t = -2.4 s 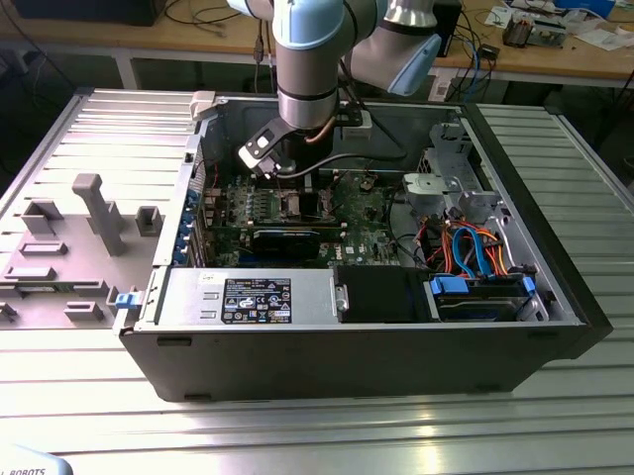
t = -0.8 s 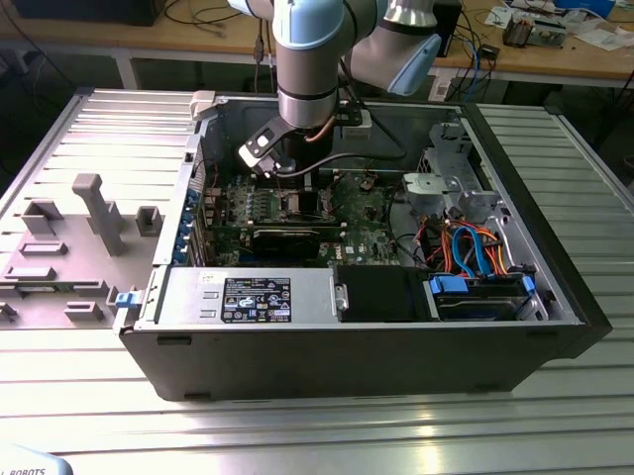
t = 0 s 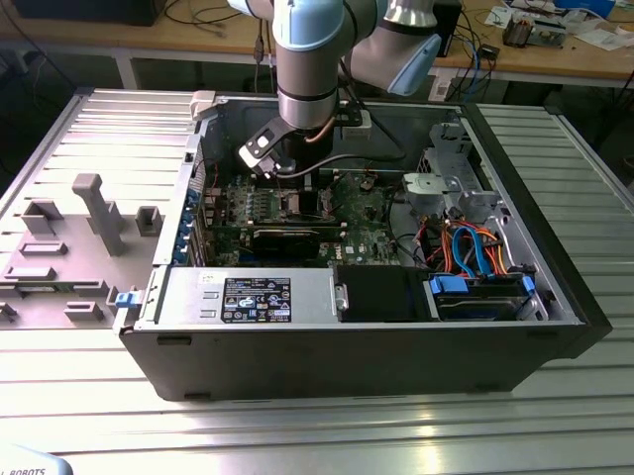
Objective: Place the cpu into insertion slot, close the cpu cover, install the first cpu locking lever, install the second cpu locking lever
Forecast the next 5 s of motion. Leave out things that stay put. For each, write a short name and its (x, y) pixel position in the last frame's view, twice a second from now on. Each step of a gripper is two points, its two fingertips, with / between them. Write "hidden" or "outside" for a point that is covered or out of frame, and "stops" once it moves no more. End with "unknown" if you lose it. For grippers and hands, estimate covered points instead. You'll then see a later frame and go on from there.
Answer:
gripper: (307, 216)/(306, 195) (307, 216)/(306, 195) (307, 216)/(307, 195) (307, 215)/(307, 194) (308, 216)/(307, 195) (308, 216)/(307, 195) (308, 214)/(307, 193) (308, 210)/(307, 189) (308, 207)/(307, 186) (308, 203)/(307, 189) (307, 197)/(307, 195)

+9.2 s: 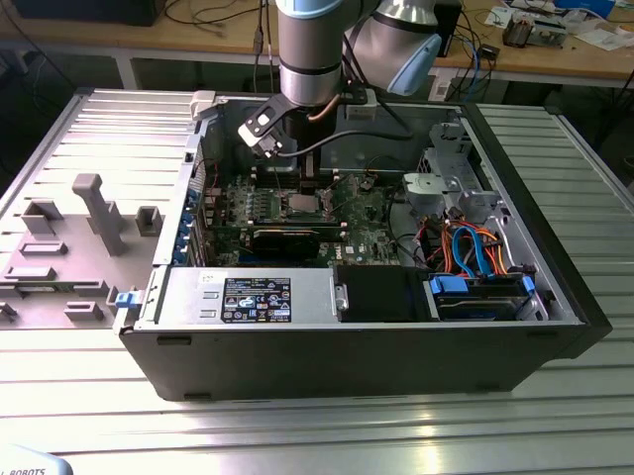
gripper: (307, 193)/(307, 193) (308, 192)/(308, 192) (308, 192)/(308, 191) (308, 191)/(308, 190) (308, 190)/(308, 190) (308, 189)/(308, 189) (308, 189)/(308, 189) (308, 187)/(308, 187) (308, 181)/(308, 180) (309, 175)/(309, 175) (309, 174)/(309, 174)

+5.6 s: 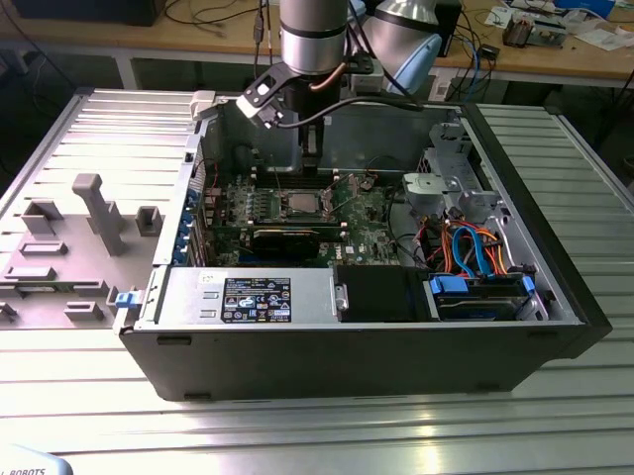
gripper: (309, 174)/(309, 174) (310, 174)/(310, 174) (311, 174)/(311, 174) (312, 174)/(312, 174) (313, 174)/(313, 174) (313, 174)/(313, 174) (315, 174)/(315, 174) (318, 174)/(318, 174) stops

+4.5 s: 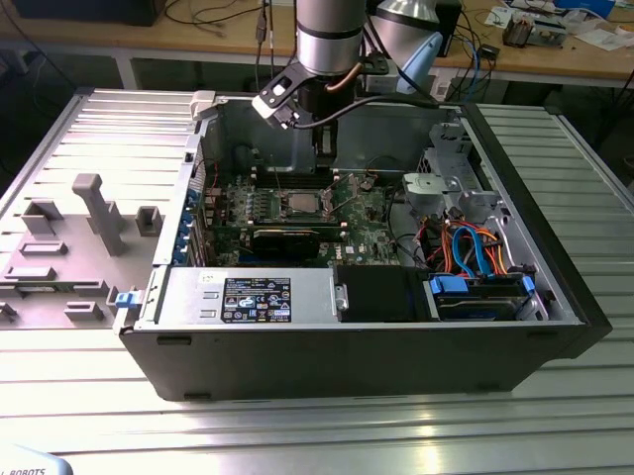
gripper: (321, 174)/(321, 174) (322, 174)/(322, 174) (322, 174)/(322, 174) (322, 174)/(322, 174) (326, 174)/(326, 174) (327, 174)/(327, 174) (327, 174)/(327, 174) (331, 174)/(331, 174) (336, 175)/(336, 174) (339, 175)/(339, 174) (343, 175)/(343, 174)

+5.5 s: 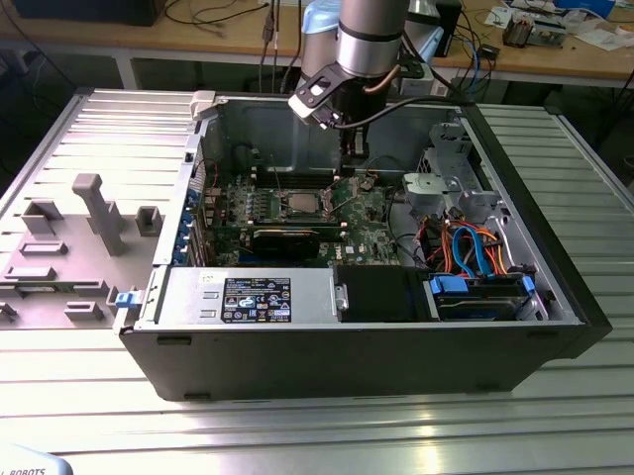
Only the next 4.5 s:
gripper: (346, 175)/(346, 174) (348, 175)/(348, 174) (350, 175)/(350, 174) (351, 175)/(351, 174) (352, 175)/(352, 174) (353, 175)/(352, 174) (353, 175)/(353, 174) (353, 175)/(353, 175) (361, 177)/(361, 176) (364, 178)/(364, 177)

